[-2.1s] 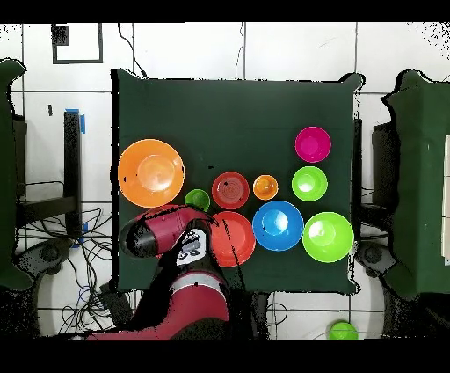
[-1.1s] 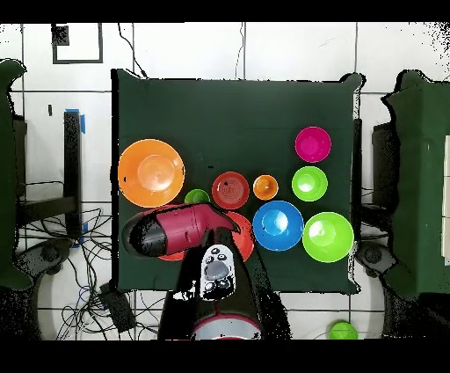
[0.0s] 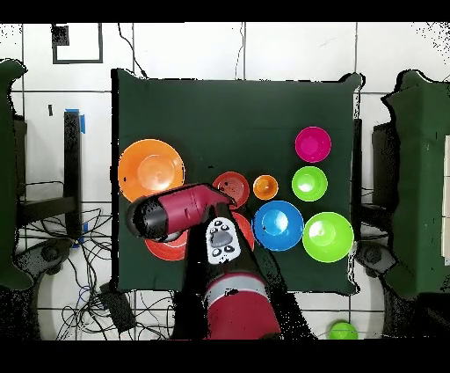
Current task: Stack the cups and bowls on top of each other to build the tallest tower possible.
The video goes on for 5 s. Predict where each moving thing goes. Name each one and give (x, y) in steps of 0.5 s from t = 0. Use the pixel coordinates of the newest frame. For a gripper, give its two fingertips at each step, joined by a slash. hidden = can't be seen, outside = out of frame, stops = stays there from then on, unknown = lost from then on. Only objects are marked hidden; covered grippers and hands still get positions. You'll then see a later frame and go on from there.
large red bowl: (172, 233) (170, 234) (162, 232) (158, 219) (158, 219) (158, 221) (154, 220) (152, 216) (148, 217) (140, 215) (137, 212)
large orange bowl: (151, 173) (151, 173) (151, 173) (153, 160) stops
gripper: (172, 213)/(185, 210) (176, 212)/(188, 208) (177, 211)/(187, 207) (185, 205)/(186, 205) (183, 205)/(184, 205) (176, 209)/(176, 209) (173, 207)/(173, 207) (172, 205)/(172, 205) (169, 205)/(169, 205) (159, 204)/(159, 204) (157, 195)/(157, 195)

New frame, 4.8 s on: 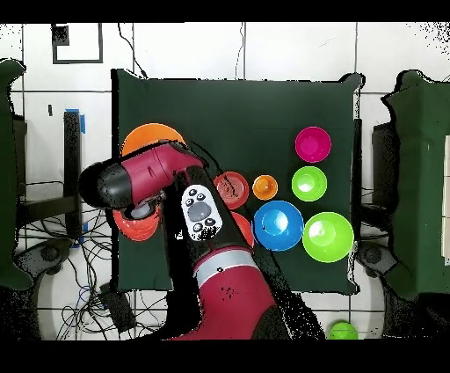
large red bowl: (137, 213) (136, 211) (131, 208) (130, 209) (130, 209) (131, 209) (139, 206) (145, 201) (141, 188) (133, 173) (138, 168)
large orange bowl: (155, 157) (155, 157) (153, 163) (156, 175) (162, 179) (165, 180) (171, 178) (175, 175) (173, 171) (179, 168) (188, 165)
small translucent green cup: hidden hidden (159, 194) (161, 197) (162, 198) (163, 197) (172, 192) (177, 186) (172, 174) (166, 157) (171, 148)
gripper: (157, 198)/(157, 198) (156, 193)/(156, 193) (155, 199)/(155, 199) (154, 202)/(154, 202) (155, 203)/(155, 203) (155, 203)/(155, 203) (162, 198)/(162, 198) (170, 191)/(170, 191) (163, 177)/(163, 177) (155, 160)/(155, 160) (160, 155)/(160, 155)

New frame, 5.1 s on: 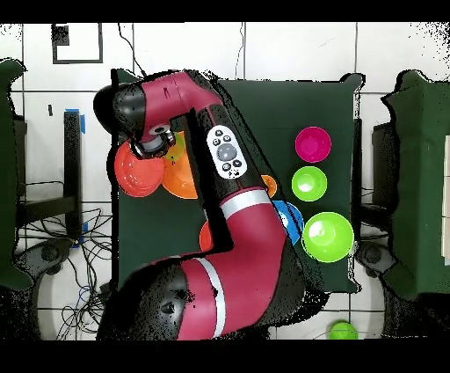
large red bowl: (139, 168) (146, 165) (155, 179) (178, 202) (198, 239) (163, 259) (127, 275) (118, 284) (141, 270) (170, 246) (166, 249)
small translucent green cup: (172, 147) (179, 143) (188, 155) (216, 182) (241, 225) (204, 238) (157, 249) (142, 260) (166, 253) hidden hidden
gripper: (163, 154)/(163, 154) (168, 151)/(168, 151) (177, 164)/(177, 164) (204, 190)/(204, 190) (228, 229)/(228, 229) (199, 250)/(199, 250) (144, 255)/(144, 255) (129, 274)/(129, 274) (160, 259)/(160, 259) (192, 239)/(192, 239) (191, 244)/(191, 244)

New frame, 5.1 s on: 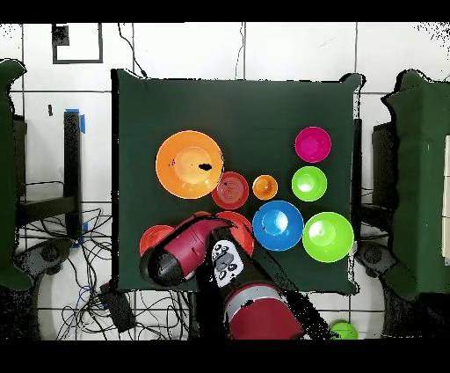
large red bowl: (165, 251) (154, 259) (147, 271) (139, 281) (136, 287) (137, 288) (138, 287) (140, 286) (140, 286) (146, 283) (153, 279)
gripper: (188, 245)/(188, 245) (176, 255)/(176, 255) (168, 263)/(168, 263) (163, 271)/(163, 271) (163, 271)/(163, 271) (163, 271)/(163, 271) (162, 273)/(170, 266) (164, 272)/(174, 265) (164, 272)/(174, 265) (166, 264)/(177, 258) (174, 260)/(186, 254)

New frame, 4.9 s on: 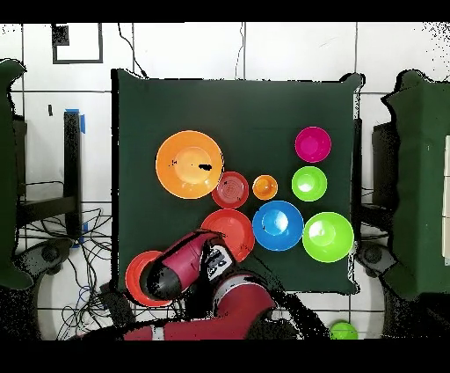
gripper: (174, 260)/(186, 254) (174, 256)/(174, 256) (171, 255)/(171, 255) (169, 250)/(169, 250) (165, 226)/(165, 226) (166, 203)/(166, 203) (171, 190)/(171, 190) (172, 181)/(172, 181) (173, 179)/(173, 179) (177, 179)/(177, 179) (176, 178)/(176, 178)

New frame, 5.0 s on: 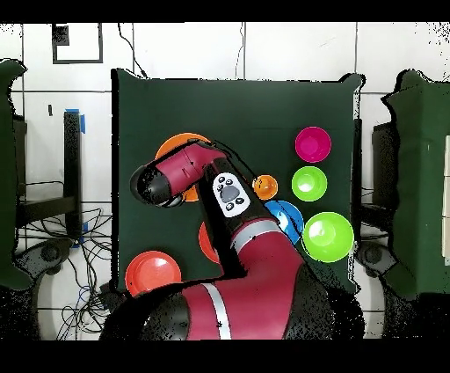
gripper: (177, 179)/(177, 179) (175, 175)/(175, 175) (173, 169)/(173, 169) (171, 166)/(171, 166) (174, 163)/(174, 163) (174, 164)/(174, 164) (177, 169)/(177, 169) (188, 174)/(188, 174) (192, 180)/(192, 180) (186, 181)/(186, 181) (179, 180)/(179, 180)

